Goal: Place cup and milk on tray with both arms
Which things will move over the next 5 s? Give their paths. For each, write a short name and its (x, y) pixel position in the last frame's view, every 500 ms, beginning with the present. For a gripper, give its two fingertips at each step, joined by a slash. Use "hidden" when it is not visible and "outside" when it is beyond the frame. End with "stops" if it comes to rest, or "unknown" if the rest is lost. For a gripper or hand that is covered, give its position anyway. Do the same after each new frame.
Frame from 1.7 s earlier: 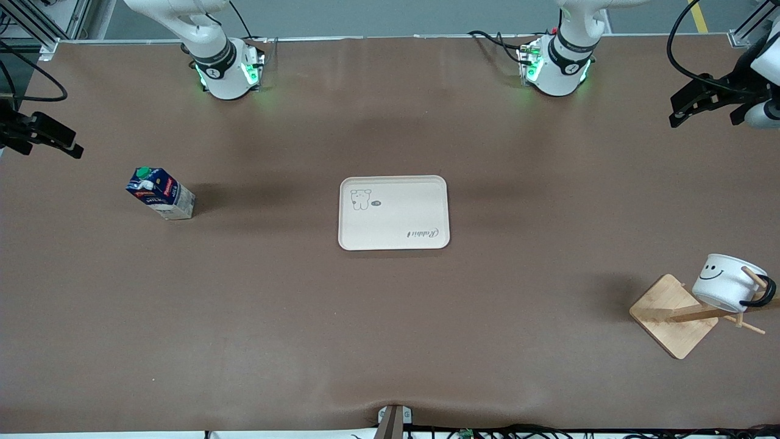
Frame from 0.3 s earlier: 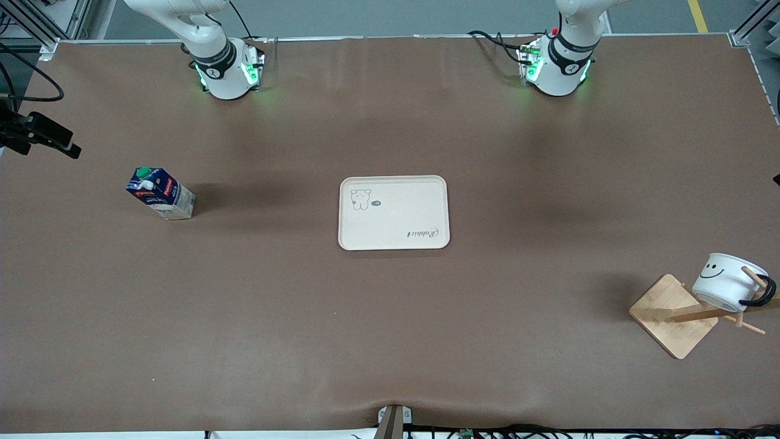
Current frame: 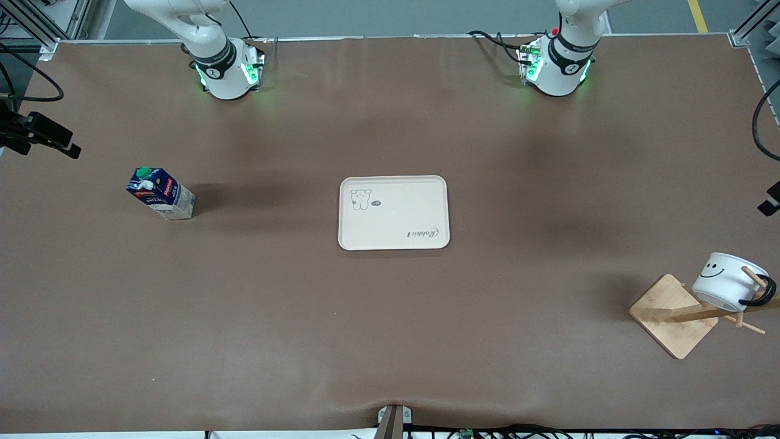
white smiley mug: (731, 283) (731, 283) (731, 283) (731, 283) (733, 282) (733, 280) (730, 278) (717, 272) (700, 268) (668, 261) (612, 256)
robot's left gripper: (766, 213)/outside (741, 238)/(774, 232) (732, 258)/(761, 254) (718, 270)/(741, 267) (718, 272)/(731, 270) (719, 272)/(723, 271) (715, 273)/(719, 273) (701, 261)/(704, 261) (689, 257)/(692, 257) (649, 251)/(653, 251) (593, 241)/(597, 241)
robot's right gripper: (29, 150)/(76, 154) (29, 150)/(76, 154) (29, 150)/(76, 154) (29, 150)/(76, 154) (30, 151)/(76, 154) (27, 152)/(73, 156) (27, 157)/(73, 161) (33, 166)/(78, 170) (37, 170)/(82, 174) (50, 175)/(94, 179) (40, 182)/(84, 187)

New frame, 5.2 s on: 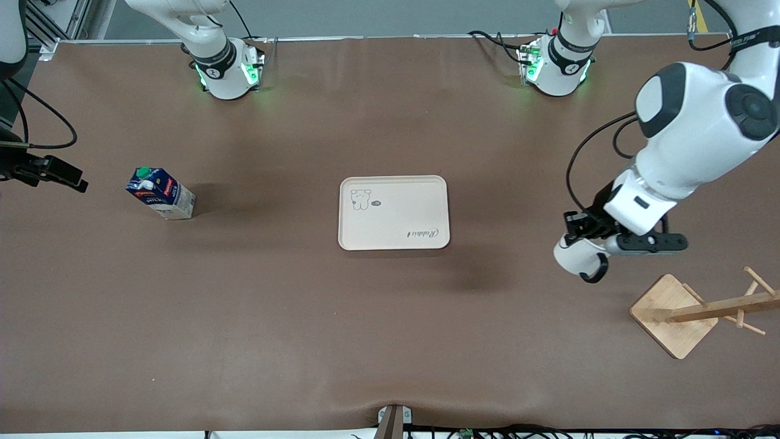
white smiley mug: (581, 255) (521, 245) (479, 233) (439, 218) (435, 204) (431, 197) stops
blue and white milk carton: (161, 194) (161, 194) (161, 194) (161, 194) (161, 194) (161, 194) (161, 194) (161, 194) (158, 192) (159, 188) (204, 181)
robot's left gripper: (566, 241)/(570, 241) (507, 230)/(510, 230) (464, 219)/(468, 218) (429, 204)/(432, 204) (420, 198)/(423, 197) (409, 192)/(412, 192) (410, 191)/(413, 190) (414, 194)/(416, 194) (407, 198)/(418, 195) (394, 205)/(426, 197) (462, 220)/(500, 205)
robot's right gripper: (38, 182)/(82, 188) (43, 186)/(84, 194) (78, 179)/(116, 185) (108, 177)/(143, 181) (117, 177)/(153, 180) (116, 180)/(151, 184) (125, 181)/(159, 184) (126, 180)/(160, 183) (126, 182)/(149, 180) (118, 178)/(137, 176) (161, 172)/(179, 167)

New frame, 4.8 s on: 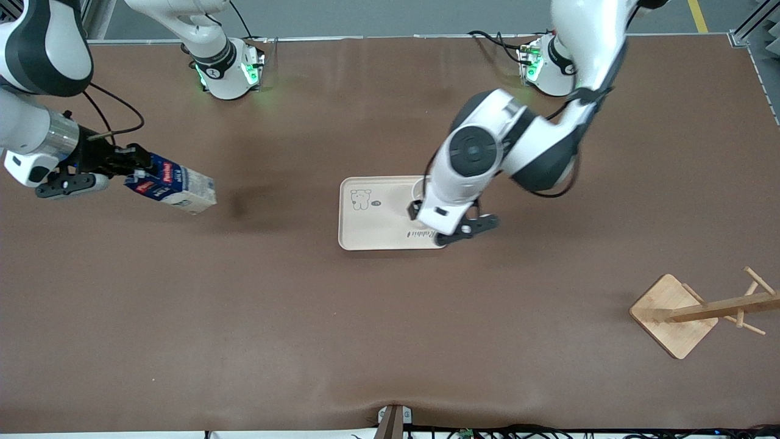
blue and white milk carton: (172, 184) (254, 176) (301, 186) (347, 196) (368, 199) stops
robot's left gripper: (421, 213)/(457, 201) (554, 225)/(596, 211) (647, 220)/(690, 206) (695, 205)/(744, 194) (720, 164)/(775, 155) (707, 149)/(760, 141) (699, 137)/(751, 127) (669, 139)/(721, 131) (658, 139)/(710, 132) (654, 139)/(705, 133) (651, 139)/(703, 133)
robot's right gripper: (136, 174)/(155, 170) (228, 161)/(248, 160) (334, 174)/(354, 175) (348, 181)/(366, 184) (352, 180)/(375, 185) (344, 178)/(379, 186) (329, 177)/(364, 194) (256, 172)/(296, 191) (119, 182)/(165, 191) (52, 182)/(101, 181) (26, 179)/(78, 176)

